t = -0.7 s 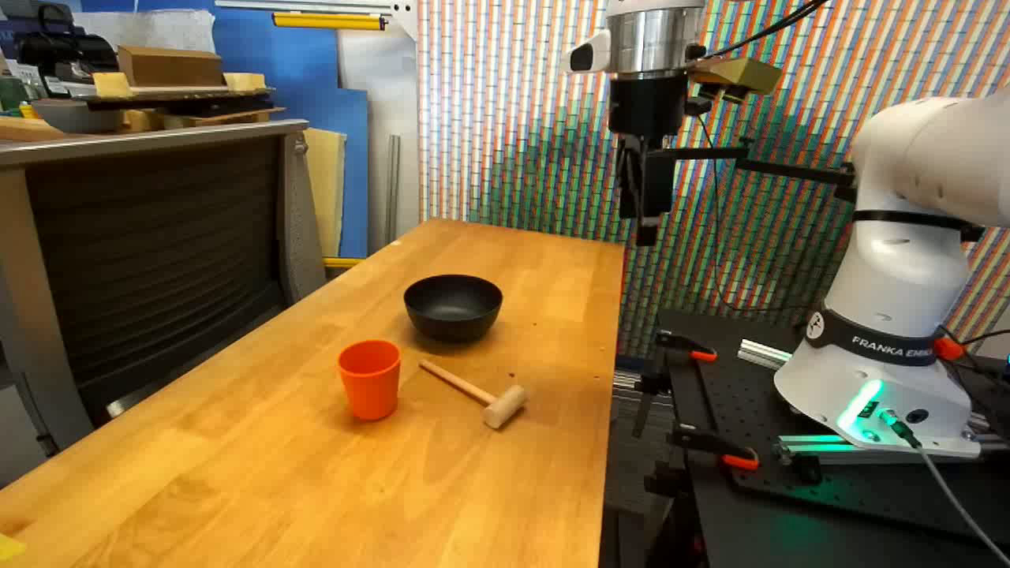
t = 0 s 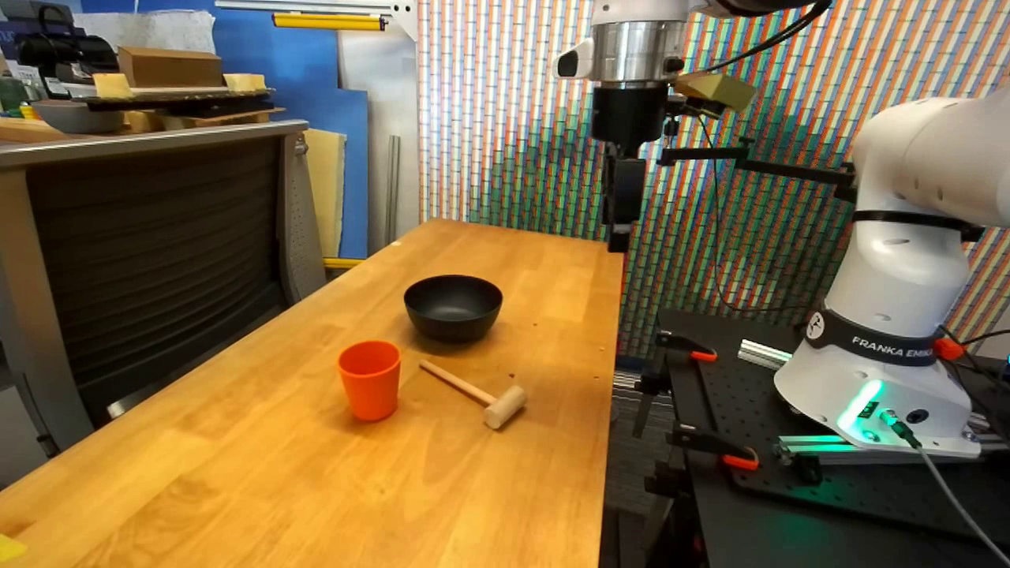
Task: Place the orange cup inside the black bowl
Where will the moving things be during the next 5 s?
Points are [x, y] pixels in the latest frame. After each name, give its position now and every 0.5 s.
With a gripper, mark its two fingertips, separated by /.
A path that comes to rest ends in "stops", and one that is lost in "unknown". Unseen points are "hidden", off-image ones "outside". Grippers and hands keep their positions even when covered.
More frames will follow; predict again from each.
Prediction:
orange cup: [371, 380] [371, 380] [371, 380] [368, 384] [364, 390] [373, 362] [393, 317] [441, 263] [453, 266] [438, 296] [438, 307]
gripper: [608, 224]/[615, 250] [485, 259]/[468, 286] [402, 305]/[377, 341] [389, 316]/[362, 352] [386, 366]/[373, 383] [384, 382]/[382, 384] [407, 313]/[405, 314] [469, 249]/[467, 250] [470, 264]/[468, 265] [454, 296]/[448, 298] [471, 309]/[444, 320]

